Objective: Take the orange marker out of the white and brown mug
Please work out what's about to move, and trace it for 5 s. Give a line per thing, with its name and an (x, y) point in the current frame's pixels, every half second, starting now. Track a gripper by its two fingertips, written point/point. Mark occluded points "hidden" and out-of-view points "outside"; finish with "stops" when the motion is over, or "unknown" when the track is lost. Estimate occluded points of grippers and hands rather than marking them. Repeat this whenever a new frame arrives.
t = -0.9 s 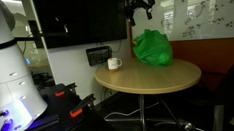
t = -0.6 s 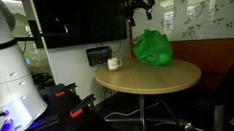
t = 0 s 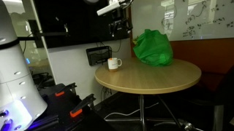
orange marker: (113, 64) (113, 64) (113, 64) (113, 64) (113, 64) (113, 64) (113, 64) (113, 64) (113, 63) (113, 59) (116, 54)
gripper: (129, 38)/(117, 40) (120, 48)/(110, 49) (117, 50)/(107, 50) (116, 50)/(106, 50) (112, 56)/(105, 56) (113, 57)/(109, 57) (114, 58)/(109, 58) (114, 61)/(110, 61) (112, 61)/(110, 61) (113, 57)/(111, 57) (114, 47)/(112, 47)

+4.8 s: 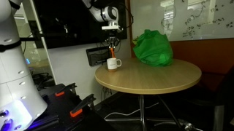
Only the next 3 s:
orange marker: (113, 54) (120, 55) (127, 58) (134, 65) (135, 72) (136, 76) (135, 76)
gripper: (113, 51)/(111, 51) (117, 45)/(115, 46) (126, 57)/(124, 57) (133, 64)/(131, 64) (133, 69)/(131, 70) (134, 67)/(127, 67) (134, 62)/(126, 62)

